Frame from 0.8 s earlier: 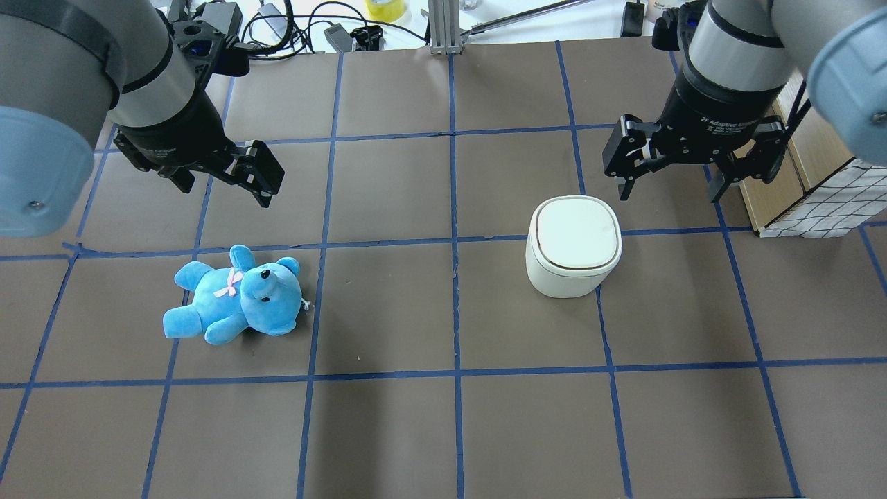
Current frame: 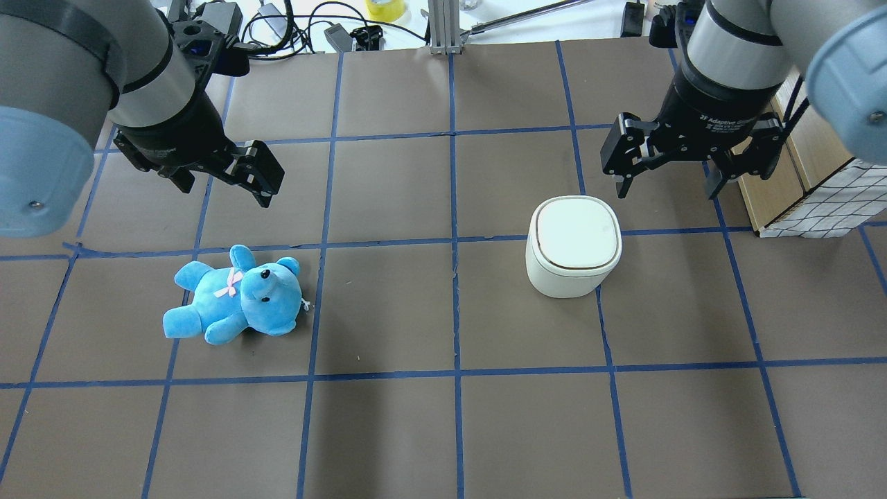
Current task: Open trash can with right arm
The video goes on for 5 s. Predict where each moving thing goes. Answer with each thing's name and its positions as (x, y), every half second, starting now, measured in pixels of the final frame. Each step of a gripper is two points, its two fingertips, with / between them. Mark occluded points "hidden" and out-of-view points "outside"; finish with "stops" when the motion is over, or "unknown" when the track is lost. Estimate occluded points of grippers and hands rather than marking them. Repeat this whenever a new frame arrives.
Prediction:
robot's right gripper: (624, 193)/(706, 194) (622, 190)/(704, 190) (625, 187)/(707, 187) (625, 187)/(706, 188) (623, 188)/(705, 188) (622, 187)/(704, 187) (621, 183)/(703, 182) (624, 186)/(693, 185) (645, 193)/(646, 193) (628, 209)/(629, 209) (616, 223)/(616, 223)

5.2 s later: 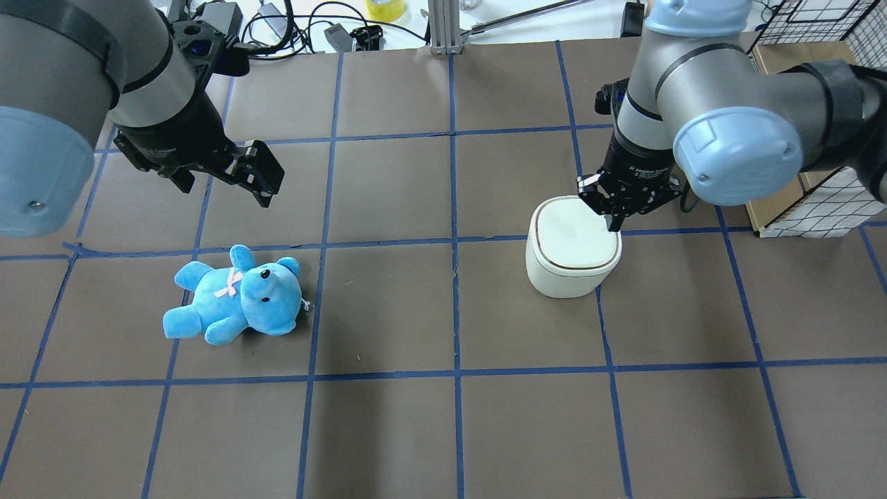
robot's right gripper: (614, 227)/(614, 227) (610, 235)/(610, 235) (607, 238)/(608, 238) (606, 241)/(607, 241) (607, 241)/(607, 241) (603, 202)/(621, 202) (596, 151)/(665, 151) (606, 139)/(681, 140) (608, 149)/(687, 151) (611, 156)/(689, 157) (612, 158)/(691, 159)

